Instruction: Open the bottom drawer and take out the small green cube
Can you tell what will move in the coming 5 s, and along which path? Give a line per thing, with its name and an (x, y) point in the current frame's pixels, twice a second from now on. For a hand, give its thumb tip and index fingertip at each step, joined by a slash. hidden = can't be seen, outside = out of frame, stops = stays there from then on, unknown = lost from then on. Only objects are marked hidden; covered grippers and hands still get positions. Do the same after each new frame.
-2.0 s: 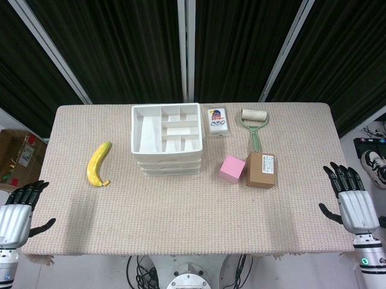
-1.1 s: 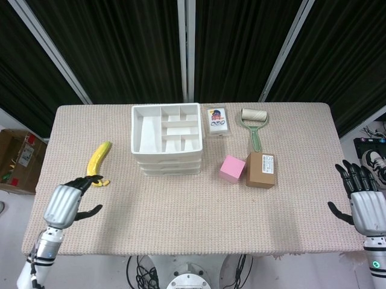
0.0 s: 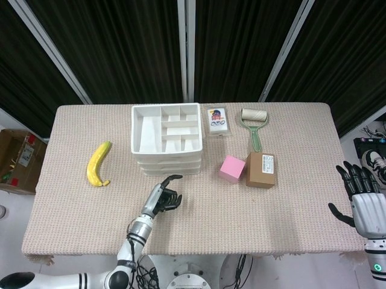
small green cube: hidden hidden hidden hidden hidden (192, 164) (192, 164) (192, 164) (192, 165) (192, 171) (192, 184)
clear plastic drawer: (169, 156) (169, 156) (169, 156) (169, 156) (168, 156) (168, 161) (168, 161) (168, 161) (168, 162) (168, 169) (168, 179)
left hand: (181, 195)/(182, 176) (181, 186)/(179, 170) (180, 182)/(178, 167) (178, 177)/(179, 166) (174, 175)/(177, 167) (173, 183)/(176, 175) (169, 190)/(171, 176) (165, 191)/(171, 178) (164, 186)/(170, 168) (163, 195)/(170, 183) (160, 208)/(168, 196)
right hand: (329, 204)/(337, 166) (329, 204)/(337, 166) (331, 206)/(338, 168) (332, 207)/(340, 169) (331, 207)/(339, 169) (329, 208)/(336, 170) (329, 208)/(337, 170) (332, 208)/(339, 171) (335, 209)/(344, 172) stops

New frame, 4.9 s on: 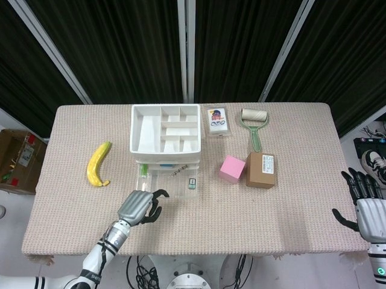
small green cube: (192, 184) (192, 184) (192, 184) (192, 184) (192, 184) (193, 184) (197, 184) (192, 179) (207, 203) (216, 204) (228, 203)
left hand: (160, 207)/(168, 196) (159, 211)/(169, 196) (165, 196)/(172, 178) (177, 194)/(185, 175) (186, 193)/(193, 175) (190, 191)/(195, 178) (194, 190)/(198, 178) (188, 184)/(193, 173) (202, 206)/(212, 196) (208, 207)/(219, 200) (177, 198)/(193, 177)
right hand: (333, 210)/(342, 172) (336, 210)/(346, 172) (337, 211)/(347, 173) (338, 212)/(348, 174) stops

